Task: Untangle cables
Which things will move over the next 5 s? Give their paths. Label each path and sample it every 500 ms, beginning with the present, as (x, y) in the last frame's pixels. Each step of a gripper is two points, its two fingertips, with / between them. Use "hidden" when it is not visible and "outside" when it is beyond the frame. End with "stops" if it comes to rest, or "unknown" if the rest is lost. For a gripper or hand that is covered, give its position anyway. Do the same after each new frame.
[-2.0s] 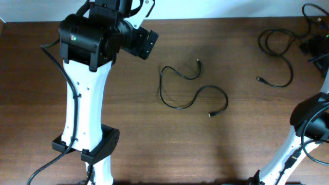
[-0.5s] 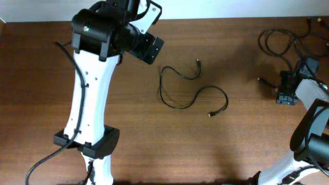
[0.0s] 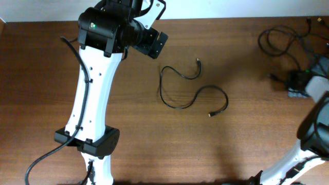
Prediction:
short black cable: (191, 89) (191, 89) (191, 89) (191, 89) (222, 81) (274, 67) (326, 53) hidden (323, 102) (323, 94) (323, 90)
long black cable: (294, 54) (309, 80) stops
robot's left gripper: (135, 28)/(162, 44) (135, 24)/(163, 41) (136, 20)/(164, 36) (86, 10)/(120, 20) (86, 13)/(120, 23) (86, 16)/(120, 27) (91, 17)/(124, 27) (105, 10)/(136, 21) (107, 11)/(138, 22) (108, 16)/(138, 29) (96, 14)/(128, 26)
robot's right gripper: (291, 88)/(291, 88) outside (174, 101)/(180, 78) (161, 120)/(163, 103) (163, 117)/(163, 117) (181, 63)/(181, 63) outside outside outside (254, 134)/(308, 94) (224, 133)/(251, 105)

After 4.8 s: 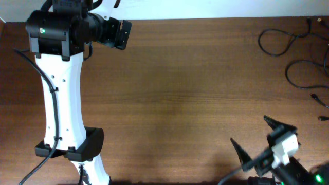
robot's left gripper: (97, 21)/(128, 33) (92, 12)/(125, 24) (93, 9)/(126, 21) outside/(129, 0) outside (75, 51)/(115, 63) (74, 108)/(112, 113) (83, 114)/(112, 112) stops
robot's right gripper: (232, 139)/(262, 118) (223, 133)/(247, 105) (223, 134)/(246, 106) (223, 134)/(246, 106) (223, 134)/(246, 106) (223, 134)/(246, 106) (222, 134)/(246, 106) (222, 134)/(246, 106) (222, 134)/(246, 106) (222, 125)/(248, 106) (241, 109)/(271, 103)

